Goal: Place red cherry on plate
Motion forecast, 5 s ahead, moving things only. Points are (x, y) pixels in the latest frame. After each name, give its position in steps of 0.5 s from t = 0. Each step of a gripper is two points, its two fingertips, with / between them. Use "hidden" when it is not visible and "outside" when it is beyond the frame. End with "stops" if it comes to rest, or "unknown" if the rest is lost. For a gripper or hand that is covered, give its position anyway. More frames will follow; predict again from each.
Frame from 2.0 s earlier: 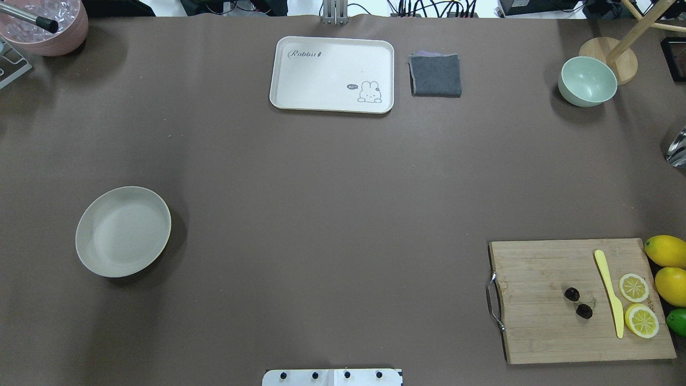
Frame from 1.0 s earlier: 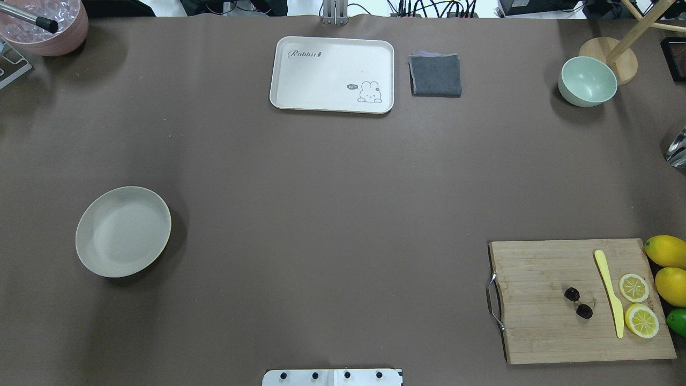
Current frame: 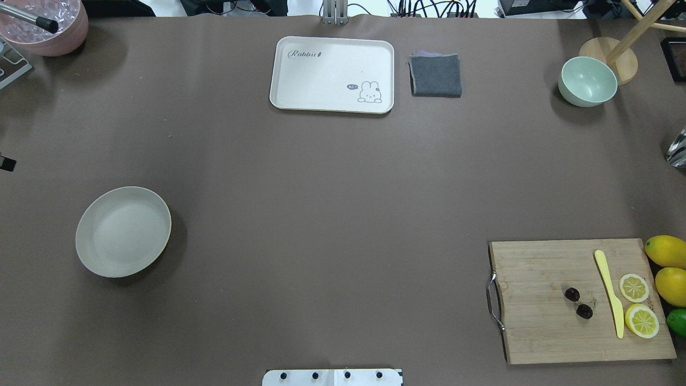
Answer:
round cream plate: (123, 232) (123, 232) (123, 232) (123, 232) (123, 232) (124, 232) (135, 226) (170, 191) (215, 169) (301, 207) (325, 223)
robot's left gripper: outside/(9, 165) (26, 168)/(59, 176) (54, 190)/(84, 198) (68, 204)/(96, 211) (76, 207)/(101, 214) (91, 213)/(98, 215) (98, 216)/(100, 217) (100, 178)/(102, 178) (164, 157)/(166, 157) (253, 201)/(256, 201) (281, 217)/(283, 217)

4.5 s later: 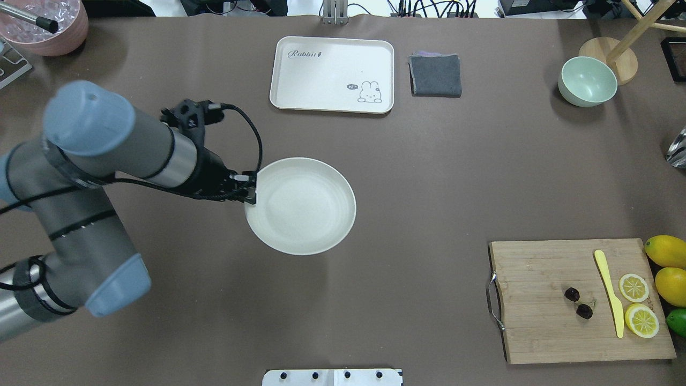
round cream plate: (300, 206) (325, 223) (327, 219) stops
robot's left gripper: (251, 199)/(253, 198) (280, 217)/(283, 217) (285, 213)/(287, 213) (286, 212)/(289, 212) (269, 200)/(294, 198) (191, 150)/(226, 147) (50, 119)/(82, 121) outside outside outside outside

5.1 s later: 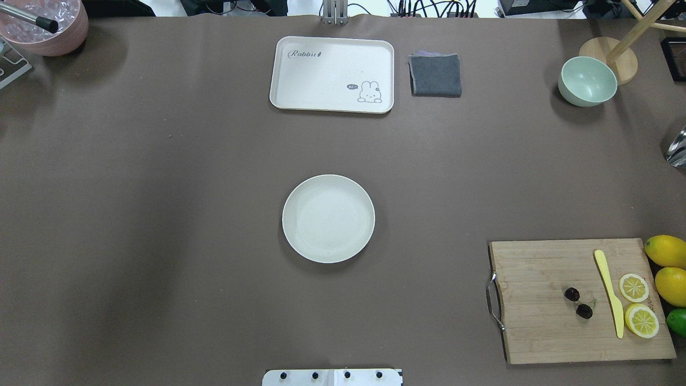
robot's right gripper: outside outside outside outside (614, 222)/(668, 215) (558, 256)/(607, 249) (549, 281)/(593, 273) (562, 291)/(604, 284) (561, 298)/(600, 291) (564, 300)/(588, 297) (571, 299)/(578, 298)

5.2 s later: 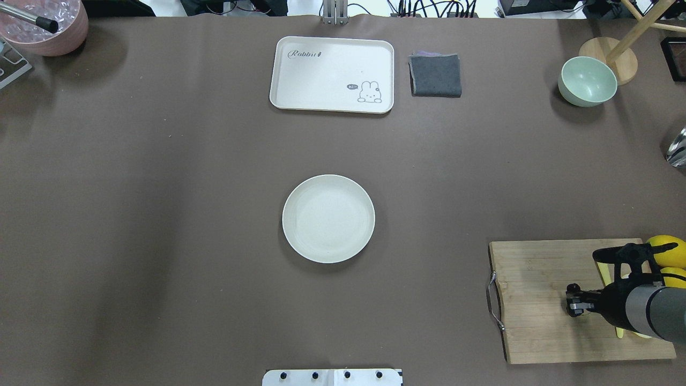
pair of dark red cherries: (575, 300) (575, 257) (546, 216) (440, 180) (367, 187) hidden (331, 220) (332, 221) stops
robot's right gripper: (569, 296)/(577, 295) (582, 268)/(590, 268) (546, 203)/(555, 203) (438, 170)/(447, 170) (366, 185)/(374, 185) (338, 194)/(345, 194) (332, 217)/(339, 217) (331, 219)/(338, 218) (331, 218)/(337, 217) (330, 214)/(342, 214) (322, 200)/(360, 198)

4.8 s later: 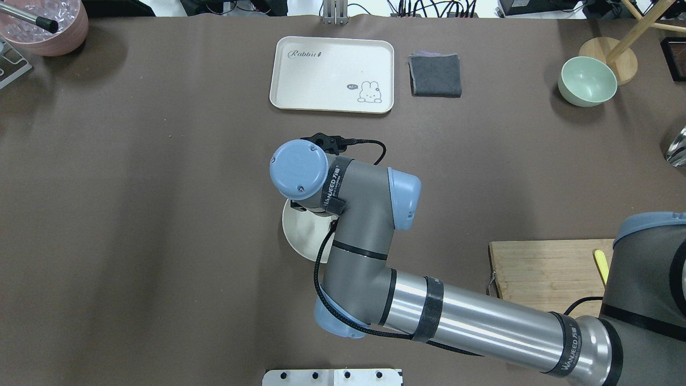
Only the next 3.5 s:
robot's right gripper: (324, 209)/(349, 207) (354, 188)/(397, 184) (458, 167)/(504, 158) (548, 179)/(592, 171) (628, 185)/(671, 180) outside outside outside

